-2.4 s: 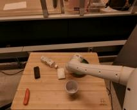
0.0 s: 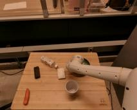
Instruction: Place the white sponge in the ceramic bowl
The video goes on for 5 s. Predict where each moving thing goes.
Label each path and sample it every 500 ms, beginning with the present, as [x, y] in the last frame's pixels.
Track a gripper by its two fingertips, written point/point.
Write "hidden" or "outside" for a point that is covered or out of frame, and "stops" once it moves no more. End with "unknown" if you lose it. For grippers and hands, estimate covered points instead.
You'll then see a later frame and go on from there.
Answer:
robot's right gripper: [68, 71]/[65, 68] [67, 69]/[66, 68] [67, 69]/[66, 68] [69, 71]/[64, 66] [71, 73]/[62, 64] [70, 74]/[62, 64] [68, 75]/[60, 65] [66, 76]/[58, 65] [66, 77]/[59, 66] [65, 78]/[59, 67] [64, 79]/[59, 67]

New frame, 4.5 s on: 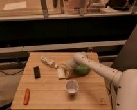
white sponge: [61, 73] [61, 73] [61, 73] [61, 74] [61, 74] [61, 73] [60, 71] [61, 69] [62, 67] [63, 64] [64, 61]
robot's right gripper: [65, 78]/[59, 67] [64, 79]/[59, 67] [64, 79]/[59, 68] [62, 77]/[60, 71] [61, 74]/[61, 73] [61, 73]/[61, 73] [61, 72]/[60, 72] [61, 70]/[61, 69] [62, 68]/[62, 67] [63, 65]/[63, 64] [64, 62]/[63, 61]

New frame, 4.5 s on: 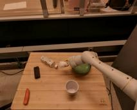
white sponge: [63, 64] [64, 61] [67, 59] [69, 59] [72, 59] [74, 59] [75, 59] [76, 59] [77, 59] [77, 60] [77, 61]
robot's right gripper: [63, 65]/[63, 64] [64, 62]/[63, 61] [66, 61]/[66, 60] [70, 60]/[70, 59] [72, 60]/[72, 59] [73, 60]/[73, 59] [75, 60]/[75, 60] [76, 60]/[76, 59] [76, 62]/[77, 58] [76, 66]/[77, 54] [76, 67]/[78, 53]

